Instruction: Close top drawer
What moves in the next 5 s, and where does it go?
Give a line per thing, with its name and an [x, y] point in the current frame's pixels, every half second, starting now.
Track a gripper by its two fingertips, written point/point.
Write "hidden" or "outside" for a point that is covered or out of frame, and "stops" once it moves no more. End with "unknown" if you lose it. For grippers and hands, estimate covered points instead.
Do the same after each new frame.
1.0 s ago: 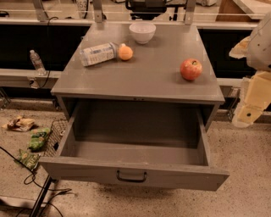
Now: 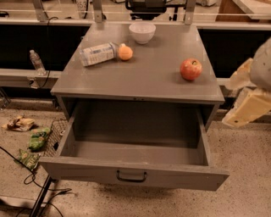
gray drawer with black handle: [135, 145] [135, 145] [135, 145] [135, 145] [135, 145] [135, 145] [135, 145] [136, 143] [136, 138] stops
robot gripper with yellow fingers: [226, 86]/[224, 122] [218, 124]/[216, 135] [206, 152]/[205, 155] [202, 159]/[202, 162] [197, 166]/[196, 169] [191, 173]/[190, 176] [186, 177]/[185, 180] [181, 177]/[181, 180] [177, 170]/[177, 174] stops

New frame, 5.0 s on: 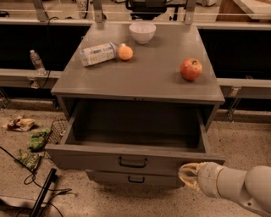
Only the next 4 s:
gray drawer with black handle: [136, 136] [136, 133] [137, 127] [137, 121] [137, 117] stops
robot gripper with yellow fingers: [179, 170]/[179, 174] [177, 165]/[176, 168] [173, 157]/[172, 160] [171, 148]/[171, 151] [170, 143]/[170, 146] [170, 139]/[170, 142] [176, 140]/[175, 143] [182, 138]/[181, 141] [188, 130]/[188, 133]

